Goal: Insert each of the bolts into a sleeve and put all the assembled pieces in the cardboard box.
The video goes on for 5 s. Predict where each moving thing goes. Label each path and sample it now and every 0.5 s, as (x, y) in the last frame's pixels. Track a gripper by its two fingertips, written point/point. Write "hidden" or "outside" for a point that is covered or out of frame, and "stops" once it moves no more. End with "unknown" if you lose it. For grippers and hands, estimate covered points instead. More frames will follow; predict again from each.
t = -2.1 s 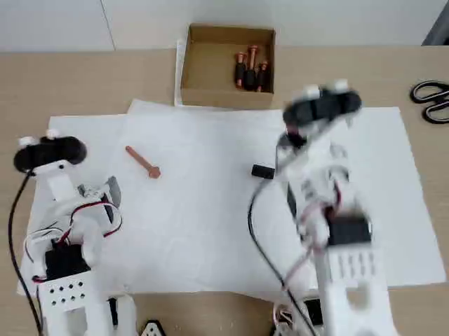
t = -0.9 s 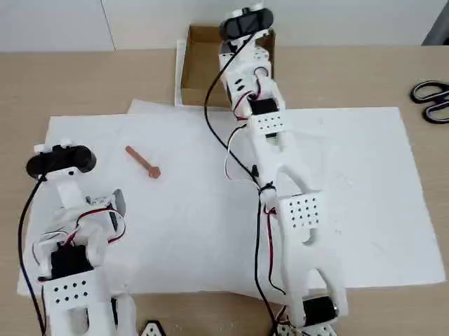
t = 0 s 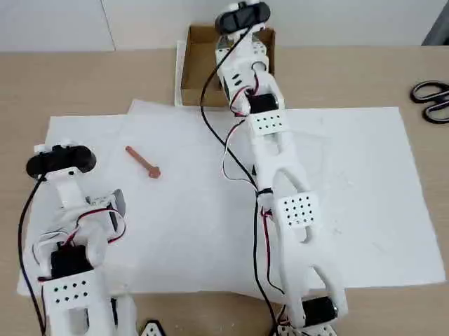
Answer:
left gripper: (88, 196)/(120, 189) (88, 196)/(120, 189) (88, 196)/(121, 190) (71, 205)/(100, 196) (42, 216)/(69, 204) (41, 218)/(69, 207) (41, 218)/(69, 207) (41, 219)/(70, 208) (41, 219)/(70, 208) (41, 219)/(70, 208) (52, 211)/(82, 203)
right gripper: (218, 57)/(242, 55) (239, 46)/(271, 43) (254, 63)/(287, 60) (268, 120)/(299, 116) (282, 185)/(313, 174) (317, 193)/(345, 177) (286, 185)/(310, 163) (262, 184)/(280, 158) (255, 183)/(269, 158) (256, 178)/(265, 161) (268, 173)/(275, 160)

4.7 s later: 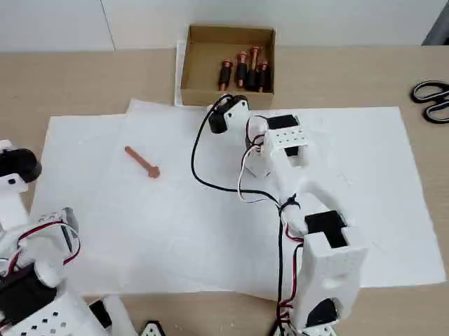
copper bolt: (143, 162) (143, 162) (143, 162) (143, 162) (142, 162) (146, 156) (151, 149) (163, 165) (166, 169) stops
left gripper: (41, 219)/(70, 208) (63, 204)/(93, 199) (96, 177)/(124, 176) (121, 163)/(141, 163) (135, 163)/(146, 164) (141, 156)/(146, 161) (144, 147)/(145, 156) (155, 161)/(155, 169) (155, 135)/(161, 144) (145, 132)/(164, 121) (147, 159)/(168, 138)
right gripper: (258, 177)/(265, 164) (277, 169)/(285, 157) (290, 167)/(298, 156) stops

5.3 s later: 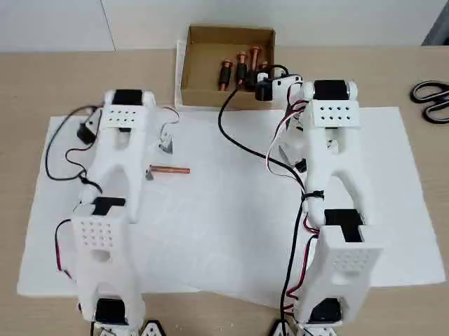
copper bolt: (166, 169) (163, 168) (161, 167) (159, 166) (162, 170) (163, 170) (163, 169) (163, 163) (153, 148) (160, 129) (173, 122)
white paper sheet: (214, 200) (209, 205) (205, 210) (200, 215) (200, 215) (200, 215) (199, 211) (197, 206) stops
left gripper: (149, 178)/(170, 153) (151, 173)/(168, 157) (153, 167)/(166, 160) (154, 162)/(164, 164) (157, 168)/(171, 171) (157, 166)/(178, 171) (159, 164)/(174, 168) (160, 158)/(169, 160) (150, 141)/(160, 143) (156, 125)/(167, 127) (168, 120)/(180, 122)
right gripper: (293, 168)/(302, 157) (293, 168)/(302, 157) (293, 168)/(302, 157) (293, 168)/(302, 157) (293, 168)/(302, 157) (293, 168)/(302, 157) (293, 168)/(302, 157) (293, 168)/(302, 157) (297, 150)/(308, 141) (284, 142)/(299, 134) (267, 160)/(283, 153)

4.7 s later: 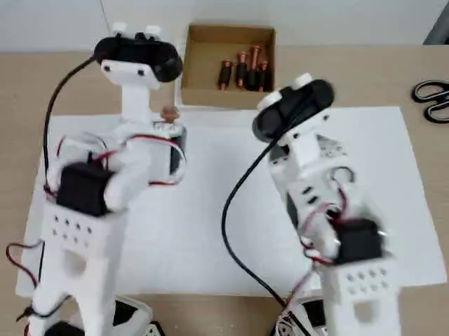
copper bolt: (169, 122) (176, 122) (200, 123) (218, 130) (223, 139) (224, 145) (225, 152) (227, 163) (231, 176) (234, 186) hidden
left gripper: (164, 120)/(175, 123) (170, 120)/(183, 122) (195, 121)/(208, 121) (212, 130)/(227, 130) (217, 139)/(231, 139) (218, 145)/(233, 145) (219, 151)/(234, 152) (219, 161)/(236, 163) (220, 171)/(241, 175) (216, 178)/(241, 184) (190, 175)/(219, 179)
right gripper: (274, 144)/(290, 137) (262, 171)/(279, 164) (243, 181)/(260, 174) (232, 190)/(249, 182) (229, 192)/(247, 184) (230, 193)/(247, 184) (230, 193)/(248, 185) (230, 194)/(248, 186) (230, 194)/(248, 186) (229, 184)/(246, 176) (225, 134)/(241, 128)

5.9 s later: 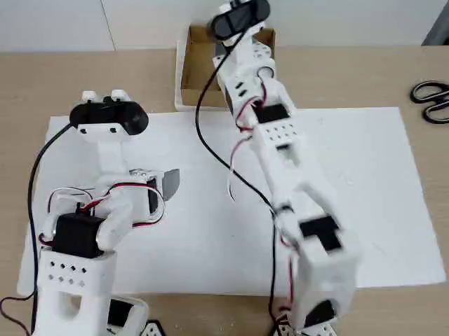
left gripper: (142, 170)/(179, 169) (142, 170)/(179, 169) (142, 170)/(180, 169) (125, 167)/(169, 167) (109, 189)/(155, 195) (120, 189)/(163, 195) (134, 176)/(174, 181) (142, 186)/(179, 190) (148, 203)/(182, 206) (149, 207)/(183, 210) (149, 207)/(183, 210)
right gripper: (216, 45)/(230, 41) (208, 72)/(222, 69) (207, 66)/(232, 60) (215, 39)/(246, 30) (253, 18)/(309, 7) (340, 44)/(417, 32) (306, 144)/(354, 133) (295, 188)/(338, 181) (288, 202)/(331, 195) stops

